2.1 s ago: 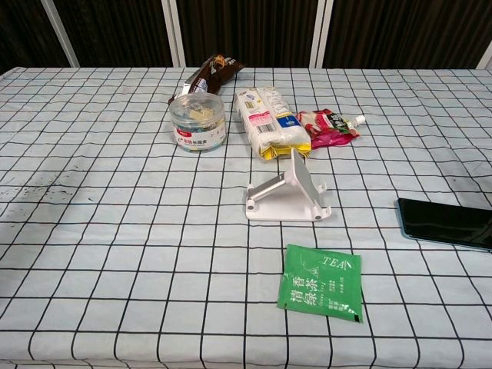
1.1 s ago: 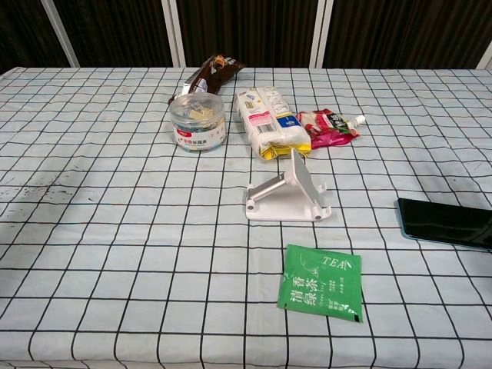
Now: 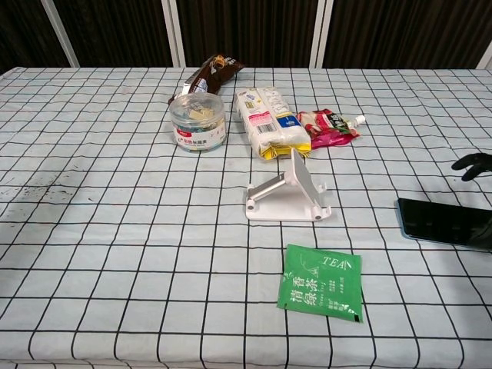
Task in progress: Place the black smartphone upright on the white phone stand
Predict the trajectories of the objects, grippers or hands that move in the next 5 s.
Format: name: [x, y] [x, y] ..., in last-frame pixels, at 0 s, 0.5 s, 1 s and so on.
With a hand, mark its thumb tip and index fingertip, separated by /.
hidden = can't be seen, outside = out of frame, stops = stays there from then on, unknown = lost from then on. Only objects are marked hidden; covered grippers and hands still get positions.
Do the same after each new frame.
black smartphone: [457, 225] [457, 225] [457, 225] [457, 225] [457, 225] [457, 225] [457, 225] [456, 224] [454, 212] [447, 162] [417, 105]
black five-fingered robot hand: [469, 242]/[453, 167] [467, 247]/[454, 177] [466, 249]/[453, 185] [464, 249]/[453, 191] [464, 249]/[453, 193] [464, 249]/[453, 197] [463, 250]/[454, 203] [462, 249]/[454, 204] [461, 237]/[454, 193] [457, 192]/[452, 148] [419, 136]/[410, 94]

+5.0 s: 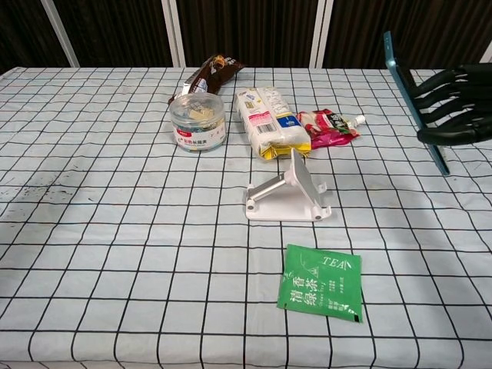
black smartphone: [417, 105] [354, 122] [332, 128] [322, 130] [314, 129] [308, 136] [304, 137] [304, 141] [304, 149] [307, 154] [306, 154]
black five-fingered robot hand: [419, 136]/[410, 94] [354, 153]/[347, 114] [332, 155]/[328, 119] [322, 155]/[318, 120] [313, 155]/[311, 120] [307, 163]/[304, 125] [304, 163]/[301, 126] [304, 167]/[301, 131] [304, 177]/[300, 138] [306, 182]/[302, 142] [306, 182]/[303, 142]

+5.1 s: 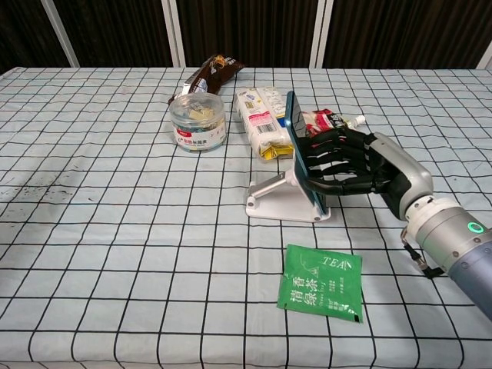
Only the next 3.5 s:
black five-fingered robot hand: [306, 182]/[303, 141] [303, 185]/[303, 145] [304, 191]/[315, 137] [306, 192]/[325, 119] [328, 182]/[348, 102] [401, 157]/[420, 66] [464, 142]/[483, 45] outside

